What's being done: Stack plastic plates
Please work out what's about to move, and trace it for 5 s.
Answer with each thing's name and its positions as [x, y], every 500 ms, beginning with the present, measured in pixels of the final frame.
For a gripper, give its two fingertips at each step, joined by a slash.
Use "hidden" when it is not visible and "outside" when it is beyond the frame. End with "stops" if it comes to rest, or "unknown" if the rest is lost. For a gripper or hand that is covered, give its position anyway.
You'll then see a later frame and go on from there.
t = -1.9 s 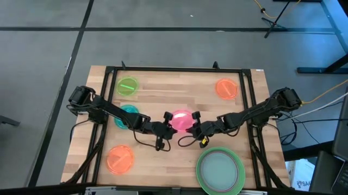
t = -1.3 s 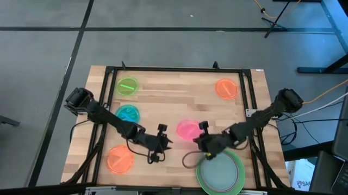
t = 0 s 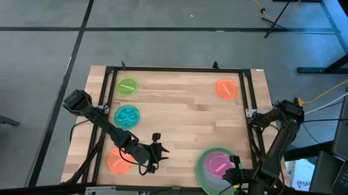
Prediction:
translucent pink plate: [219, 165] [218, 158] [218, 155] [215, 152] [206, 143] [199, 135] stops
large green plate: [220, 172] [219, 167] [218, 164] [217, 160] [210, 151] [203, 142] [201, 139] stops
grey-blue plate: [220, 171] [219, 163] [218, 158] [216, 155] [209, 146] [201, 137] [199, 135] stops
robot's left gripper: [169, 152]/[169, 158] [169, 153]/[169, 158] [171, 150]/[170, 155] [173, 144]/[173, 149] [174, 141]/[174, 146] [175, 140]/[175, 144] [172, 132]/[172, 137] [174, 126]/[174, 131] [173, 121]/[173, 126] stops
robot's right gripper: [223, 177]/[223, 177] [220, 177]/[220, 170] [218, 172]/[218, 164] [216, 169]/[216, 162] [207, 153]/[207, 147] [196, 143]/[196, 136] [205, 115]/[207, 108] [214, 98]/[218, 93] [216, 96]/[220, 92] [218, 95]/[221, 92] [219, 93]/[220, 93]

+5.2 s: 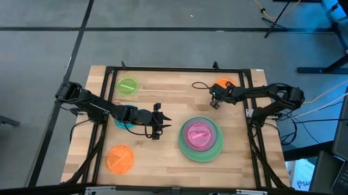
translucent orange plate: [225, 88] [208, 102] [195, 114] [197, 126] [197, 132] stops
translucent blue plate: [127, 116] [127, 116] [127, 116] [127, 116] [127, 116] [127, 116] [127, 116] [127, 115] [133, 113] [155, 121] [166, 126]
robot's left gripper: [172, 121]/[171, 125] [171, 122]/[171, 126] [171, 123]/[171, 128] [171, 123]/[171, 128] [165, 124]/[166, 130] [141, 125]/[143, 130] [133, 124]/[135, 128] [130, 124]/[132, 127] [135, 125]/[135, 126] [152, 132]/[152, 132] [159, 135]/[159, 135]
robot's right gripper: [218, 94]/[218, 94] [208, 99]/[208, 99] [198, 129]/[198, 129] [201, 143]/[201, 143] [202, 148]/[202, 142] [201, 146]/[201, 139] [201, 145]/[201, 138] [201, 145]/[201, 138] [199, 145]/[199, 138] [192, 143]/[192, 133] [182, 142]/[181, 134]

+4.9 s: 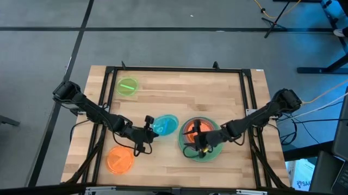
translucent blue plate: [165, 125] [170, 128] [170, 128] [171, 128] [180, 121] [199, 132] stops
robot's left gripper: [159, 135]/[159, 135] [162, 139]/[162, 139] [162, 139]/[162, 139] [163, 138]/[162, 138] [160, 136]/[159, 140] [159, 134]/[158, 139] [160, 132]/[159, 137] [160, 129]/[160, 136] [157, 115]/[159, 122] [141, 102]/[144, 107] [132, 95]/[136, 99]
robot's right gripper: [184, 143]/[183, 134] [178, 137]/[176, 129] [178, 138]/[177, 131] [178, 135]/[178, 135] [186, 135]/[186, 134] [202, 141]/[202, 141] [202, 142]/[202, 142] [202, 148]/[202, 142] [198, 149]/[198, 142] stops

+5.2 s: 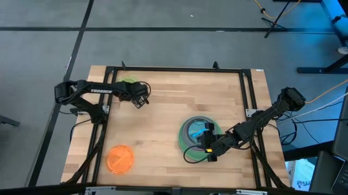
translucent lime green plate: [127, 86] [128, 86] [128, 85] [137, 86] [168, 103] [182, 114] [189, 123] [197, 132] stops
robot's left gripper: [131, 93]/[136, 97] [132, 91]/[136, 95] [133, 91]/[134, 92] [138, 93]/[139, 93] [163, 107]/[163, 108] [182, 139]/[181, 139] [190, 140]/[190, 140] [190, 136]/[189, 140] [165, 141]/[164, 146] [134, 144]/[134, 149] [122, 142]/[123, 146]
robot's right gripper: [197, 146]/[197, 139] [198, 145]/[198, 138] [198, 145]/[198, 138] [198, 144]/[198, 137] [204, 153]/[204, 146] [215, 153]/[215, 146] [216, 149]/[217, 142] [216, 149]/[217, 142] [214, 150]/[215, 142] [214, 148]/[214, 141] [212, 146]/[213, 138]

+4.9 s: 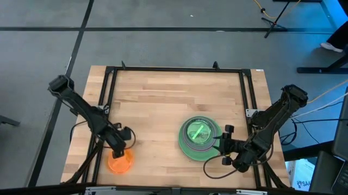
translucent orange plate: [120, 159] [120, 159] [120, 160] [126, 159] [146, 152] [171, 142] [190, 135] [194, 134] [197, 133] stops
robot's left gripper: [124, 143]/[125, 147] [123, 145]/[123, 148] [123, 145]/[124, 148] [125, 146]/[125, 146] [141, 141]/[141, 141] [166, 128]/[166, 129] [186, 123]/[186, 124] [189, 121]/[189, 122] [186, 120]/[187, 124] [177, 121]/[177, 126] [164, 112]/[164, 117]
robot's right gripper: [213, 146]/[213, 139] [212, 145]/[213, 138] [212, 145]/[213, 138] [212, 144]/[213, 137] [212, 144]/[213, 137] [212, 145]/[213, 138] [212, 143]/[213, 136] [212, 142]/[213, 135] [211, 143]/[212, 136] [206, 141]/[207, 134] [208, 117]/[209, 110]

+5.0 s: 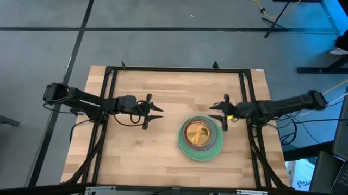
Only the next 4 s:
robot's left gripper: [164, 112]/[163, 117] [156, 107]/[155, 109] [145, 108]/[145, 108] [140, 108]/[140, 108] [138, 107]/[138, 107] stops
robot's right gripper: [208, 116]/[209, 109] [215, 107]/[215, 105] [219, 104]/[219, 104] stops

